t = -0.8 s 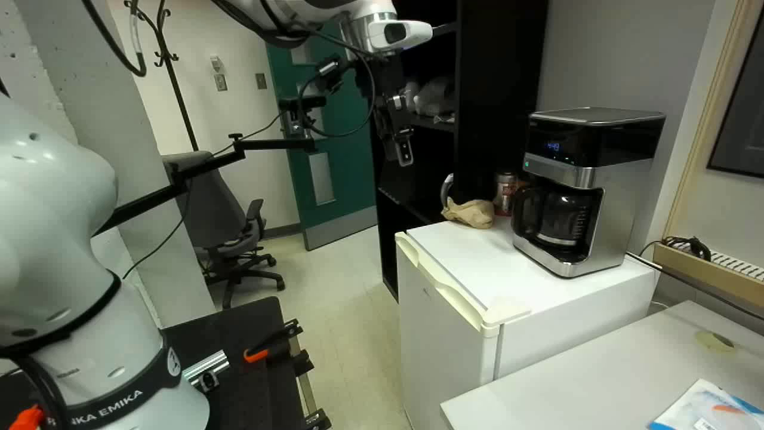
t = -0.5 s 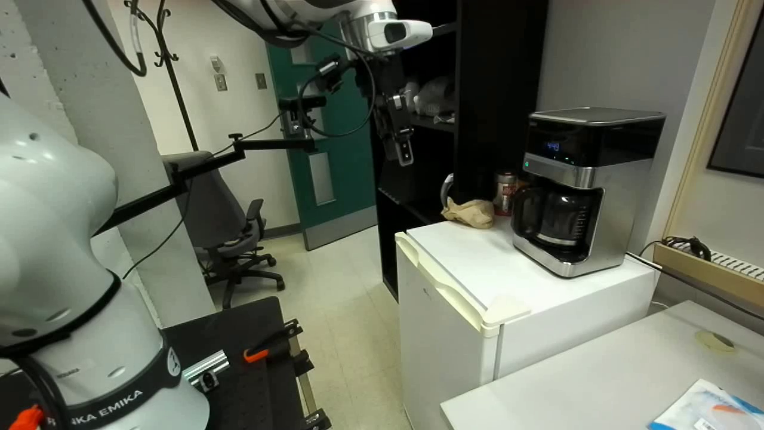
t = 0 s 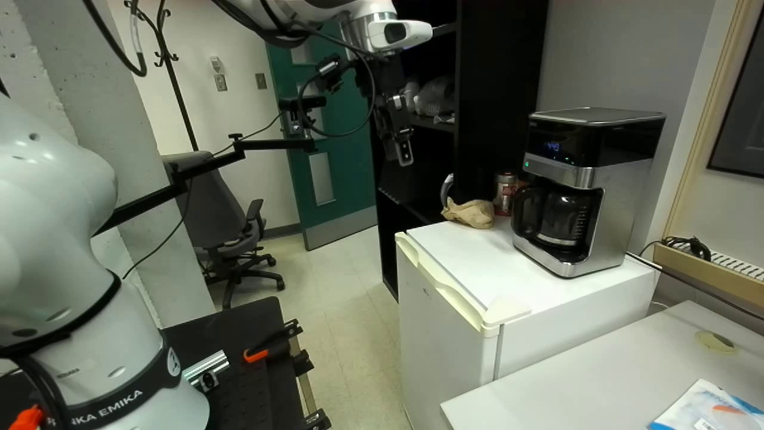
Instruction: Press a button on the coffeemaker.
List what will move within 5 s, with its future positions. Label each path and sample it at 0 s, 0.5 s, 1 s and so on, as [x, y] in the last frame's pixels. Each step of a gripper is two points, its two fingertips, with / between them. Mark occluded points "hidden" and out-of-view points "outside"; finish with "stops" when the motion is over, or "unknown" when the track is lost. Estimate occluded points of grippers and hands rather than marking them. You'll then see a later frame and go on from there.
gripper: [409, 164]/[397, 159] [439, 165]/[418, 167] [498, 151]/[477, 162] [529, 145]/[528, 146] [542, 156]/[541, 156] [552, 160]/[552, 160] [557, 166]/[557, 166] [562, 166]/[562, 166] [564, 170]/[563, 170] [564, 170]/[564, 170] [558, 169]/[557, 169]

